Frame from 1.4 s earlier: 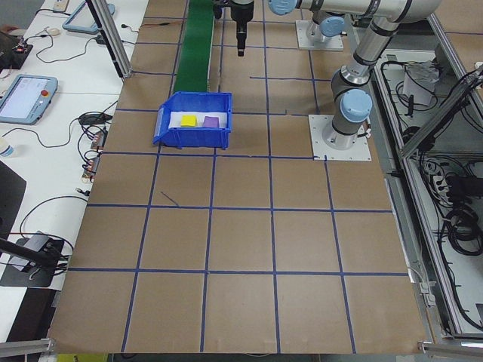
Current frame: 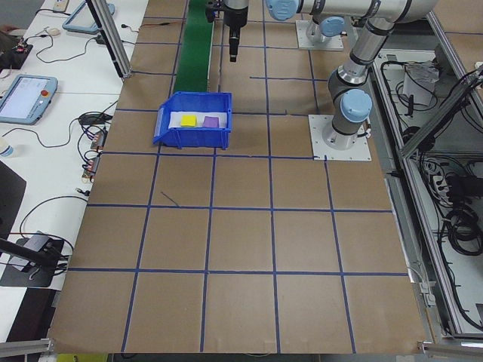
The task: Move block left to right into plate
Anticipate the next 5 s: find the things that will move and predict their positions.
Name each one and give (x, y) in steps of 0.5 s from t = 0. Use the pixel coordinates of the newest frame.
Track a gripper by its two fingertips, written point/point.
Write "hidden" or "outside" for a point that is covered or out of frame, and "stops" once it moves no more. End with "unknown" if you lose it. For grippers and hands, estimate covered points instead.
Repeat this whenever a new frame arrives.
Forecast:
purple block: (211, 123) (211, 123) (211, 123) (211, 123) (211, 123) (211, 123) (212, 124) (209, 111) (205, 98) (199, 87) (190, 76)
robot's left gripper: (232, 62)/(233, 47) (208, 97)/(212, 81) (200, 115)/(203, 99) (202, 113)/(206, 97) (199, 117)/(205, 102) (200, 125)/(206, 111) (205, 128)/(209, 120) (209, 127)/(211, 122) (204, 105)/(206, 100) (199, 74)/(200, 69) (188, 74)/(189, 69)

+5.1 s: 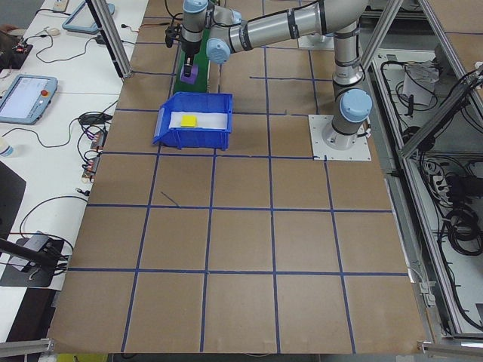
purple block: (189, 74) (191, 74) (194, 74) (196, 70) (196, 66) (197, 61) (198, 57) (198, 53) (199, 49) (199, 45) (199, 43)
yellow block: (189, 121) (189, 121) (189, 121) (189, 121) (189, 121) (189, 121) (189, 121) (187, 110) (185, 97) (185, 85) (187, 76)
robot's left gripper: (188, 74)/(189, 69) (194, 79)/(195, 65) (188, 78)/(192, 65) (175, 98)/(183, 86) (179, 113)/(186, 101) (182, 121)/(189, 109) (185, 127)/(191, 116) (187, 125)/(189, 121) (182, 108)/(184, 104) (185, 81)/(187, 76) (185, 76)/(187, 71)
robot's right gripper: outside outside outside outside outside outside outside outside (230, 1)/outside (223, 12)/(223, 2) (218, 5)/outside

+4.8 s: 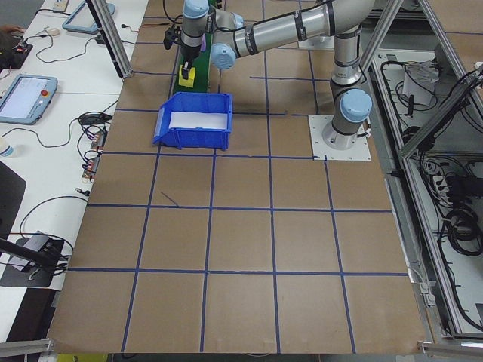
purple block: (199, 43) hidden hidden hidden hidden (202, 24) (202, 20) (202, 17) (203, 13) (203, 10) (203, 7)
yellow block: (187, 76) (188, 76) (188, 76) (189, 74) (190, 70) (190, 65) (191, 61) (192, 56) (192, 52) (193, 48) (193, 44)
robot's left gripper: (186, 77)/(188, 72) (185, 81)/(189, 67) (186, 83)/(190, 69) (202, 70)/(206, 57) (228, 60)/(230, 48) (238, 56)/(239, 44) stops
robot's right gripper: (220, 9)/outside outside outside outside (216, 4)/(200, 3) (216, 10)/(201, 9) (214, 8)/(199, 6) (214, 8)/(201, 4) (213, 7)/(209, 4) (208, 5)/(210, 3) (206, 8)/(211, 7)

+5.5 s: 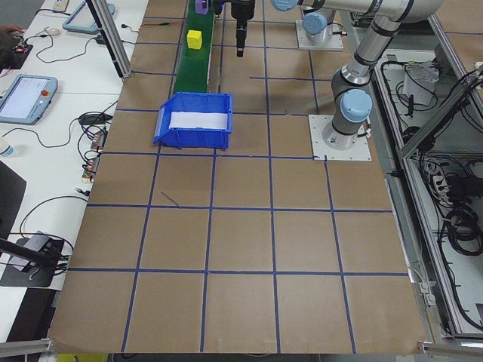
yellow block: (194, 39) (195, 35) (196, 31) (196, 28) (197, 24) (197, 20) (198, 17) (198, 13) (199, 10) (199, 6) (200, 4)
robot's left gripper: (239, 56)/(240, 43) (240, 56)/(240, 44) (239, 56)/(240, 43) (240, 56)/(240, 43) (240, 56)/(241, 44) (239, 57)/(243, 44) (236, 61)/(242, 47) (235, 65)/(241, 51) (234, 68)/(239, 53) (235, 67)/(237, 51) (237, 65)/(237, 50)
robot's right gripper: (205, 10)/(208, 9) (206, 2)/(209, 0) outside outside outside outside outside outside outside outside outside

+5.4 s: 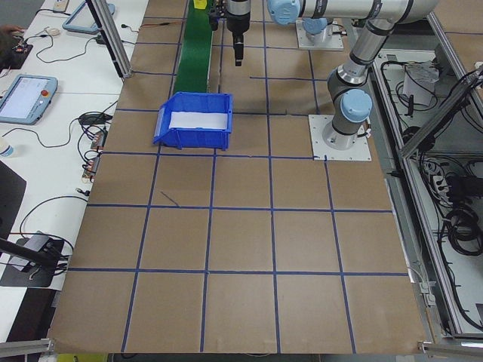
robot's right gripper: (199, 1)/outside (199, 5)/(201, 3) (200, 1)/outside outside outside outside outside outside outside outside outside

